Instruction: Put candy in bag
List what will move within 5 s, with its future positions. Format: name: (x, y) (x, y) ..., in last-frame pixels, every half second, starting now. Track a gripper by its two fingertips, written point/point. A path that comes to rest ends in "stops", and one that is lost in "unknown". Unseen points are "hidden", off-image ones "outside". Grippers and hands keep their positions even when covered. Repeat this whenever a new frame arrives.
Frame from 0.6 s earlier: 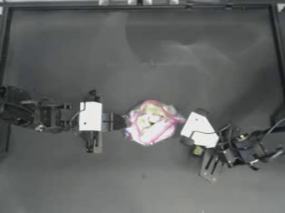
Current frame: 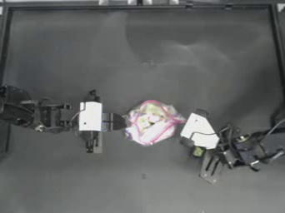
green wrapped candy: (201, 146) (195, 140) (184, 133) (153, 123) (150, 118) (149, 122) (150, 124) (150, 123) (150, 122) (148, 120) (147, 119)
right gripper: (200, 142)/(198, 148) (194, 137)/(192, 142) (183, 130)/(182, 135) (150, 120)/(149, 124) (149, 115)/(148, 120) (149, 119)/(147, 125) (153, 111)/(146, 131) (160, 100)/(151, 126) (166, 100)/(157, 127) (168, 102)/(159, 128) (169, 101)/(160, 128)

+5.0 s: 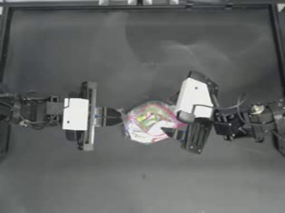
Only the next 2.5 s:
left gripper: (127, 116)/(127, 119) (127, 112)/(126, 124) (127, 107)/(126, 128) (122, 103)/(121, 129) (113, 100)/(113, 125) (105, 96)/(106, 122)
right gripper: (169, 101)/(160, 128) (169, 101)/(160, 128) (169, 101)/(160, 129) (174, 101)/(166, 128) (186, 99)/(181, 127) (195, 97)/(192, 125)

